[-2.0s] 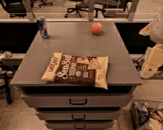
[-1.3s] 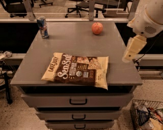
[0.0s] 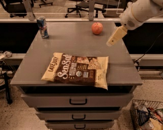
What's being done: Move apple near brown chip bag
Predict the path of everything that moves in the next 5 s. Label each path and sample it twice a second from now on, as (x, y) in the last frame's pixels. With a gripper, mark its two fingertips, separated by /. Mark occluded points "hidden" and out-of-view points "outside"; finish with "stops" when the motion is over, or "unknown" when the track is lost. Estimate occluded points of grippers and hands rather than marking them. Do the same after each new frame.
red apple: (97, 28) (97, 28) (97, 28) (97, 28) (97, 28) (98, 27) (99, 24) (100, 20) (102, 16) (102, 21) (103, 29)
robot gripper: (108, 44)/(120, 17) (101, 40)/(113, 19) (94, 37)/(107, 20) (93, 35)/(104, 21) (92, 33)/(102, 22) (94, 31)/(100, 23) (95, 28)/(101, 21) (96, 25)/(102, 17) (98, 21)/(103, 13) (98, 27)/(103, 17) (101, 36)/(106, 23)

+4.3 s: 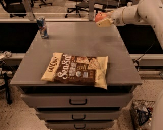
red apple: (101, 19) (103, 27) (103, 31) (103, 33) (105, 36) (108, 42) (112, 47) (114, 52) (115, 53) (115, 54) (115, 55)
robot gripper: (97, 24)/(103, 15) (100, 33)/(105, 21) (100, 38)/(105, 24) (101, 41)/(105, 26) (103, 44)/(106, 29) (108, 49)/(108, 35) (111, 54)/(111, 40) (114, 58)/(113, 45) (115, 60)/(114, 46) (116, 60)/(114, 47) (116, 61)/(114, 48)

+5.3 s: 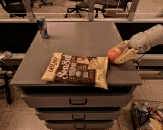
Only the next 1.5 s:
robot gripper: (116, 62)/(114, 48) (124, 66)/(116, 42) (130, 61)/(123, 34) (135, 55)/(130, 25)

